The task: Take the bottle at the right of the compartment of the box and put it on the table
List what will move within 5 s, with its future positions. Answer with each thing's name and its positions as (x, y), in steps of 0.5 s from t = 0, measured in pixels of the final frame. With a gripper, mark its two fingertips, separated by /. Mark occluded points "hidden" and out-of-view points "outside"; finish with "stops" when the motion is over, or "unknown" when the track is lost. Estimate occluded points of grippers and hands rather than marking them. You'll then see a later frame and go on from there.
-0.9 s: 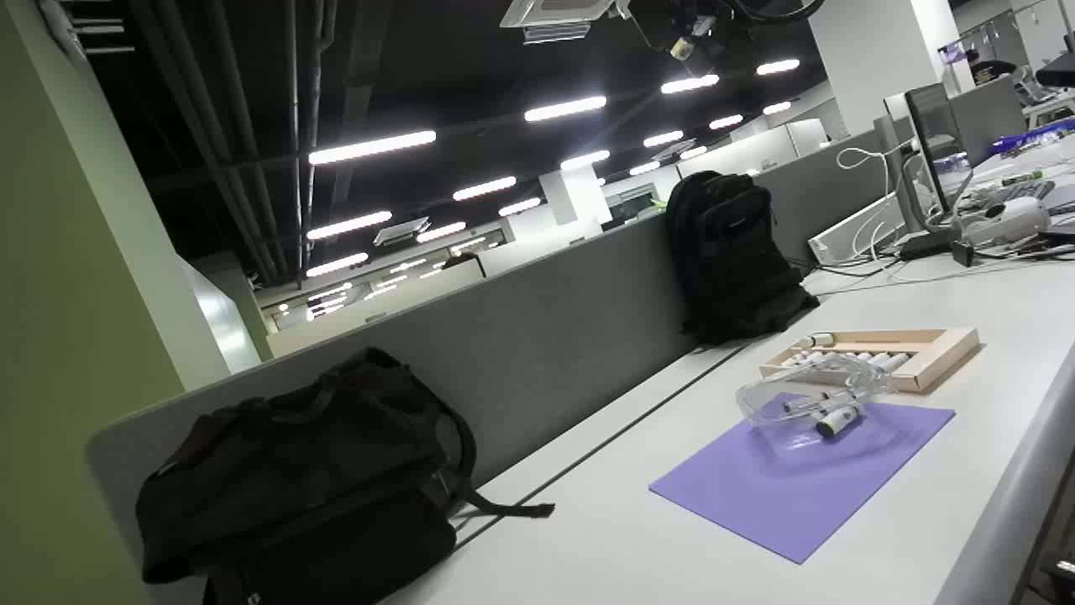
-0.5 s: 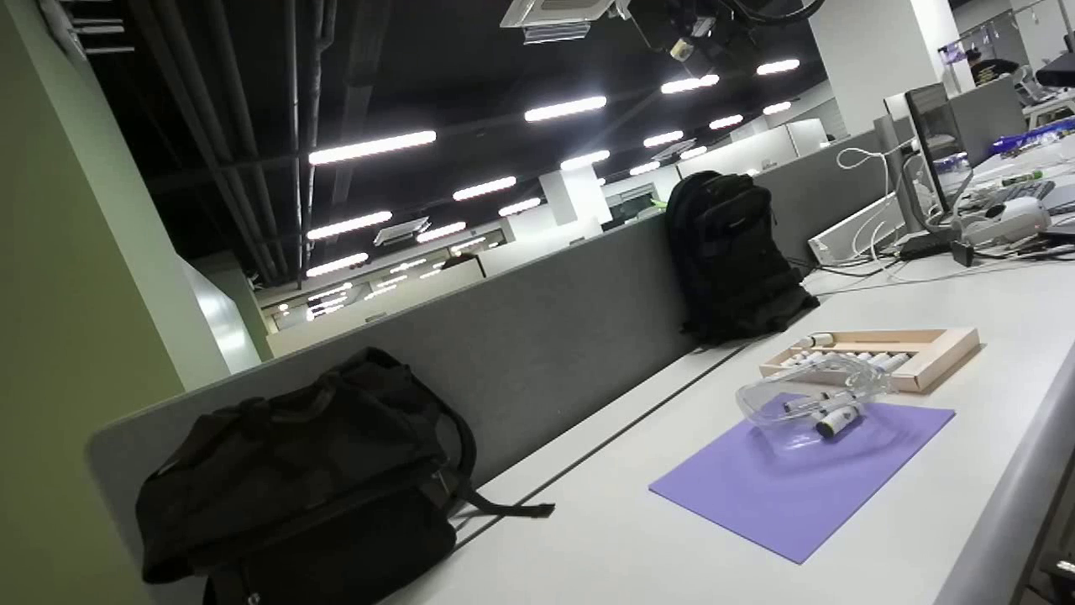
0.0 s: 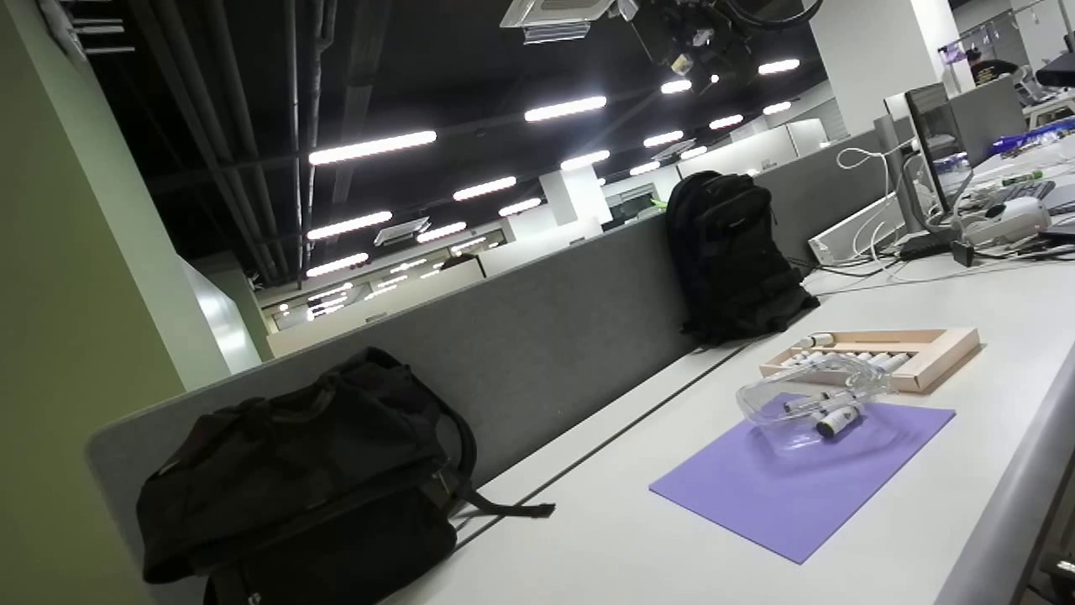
gripper: (749, 81)/(707, 89) (765, 97)/(738, 116) (762, 100)/(736, 119) (759, 135)/(732, 156) (810, 194)/(788, 214) (841, 205)/(830, 226) (837, 203)/(827, 224) (821, 211)/(823, 231) (807, 236)/(826, 251) (808, 244)/(829, 258) (804, 258)/(829, 271)

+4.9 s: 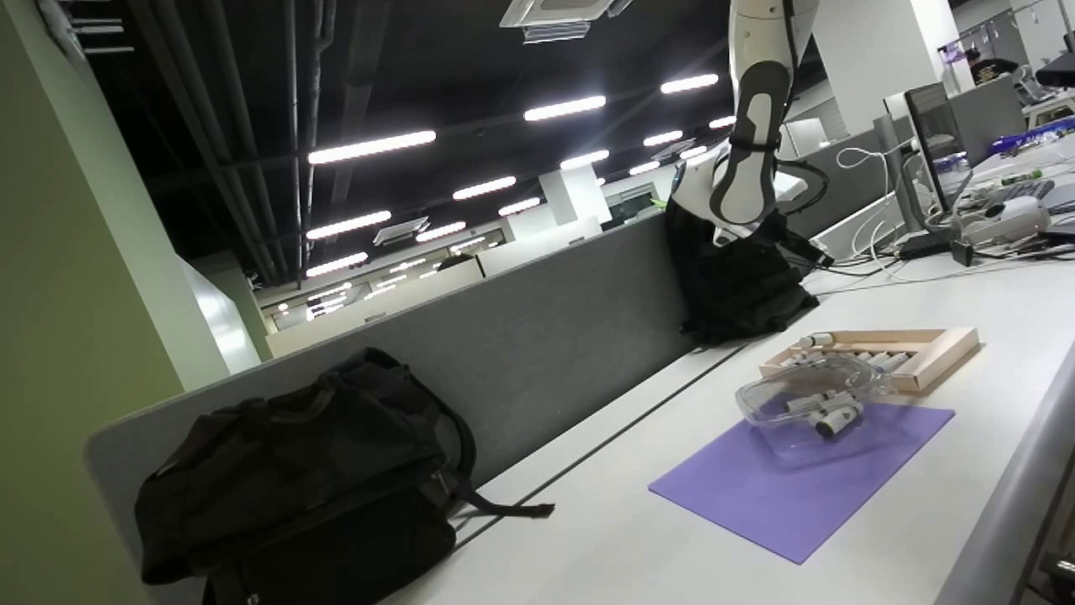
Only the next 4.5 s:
small white bottle: (821, 339) (821, 339) (821, 339) (821, 339) (824, 339) (807, 319) (766, 320) (731, 347) (728, 385) (732, 398)
gripper: (806, 250)/(828, 263) (803, 286)/(832, 298) (799, 316)/(831, 326) (802, 333)/(826, 341) (810, 337)/(820, 340) (803, 319)/(813, 322) (754, 306)/(763, 308) (715, 345)/(725, 348) (723, 387)/(733, 390) (712, 385)/(728, 393)

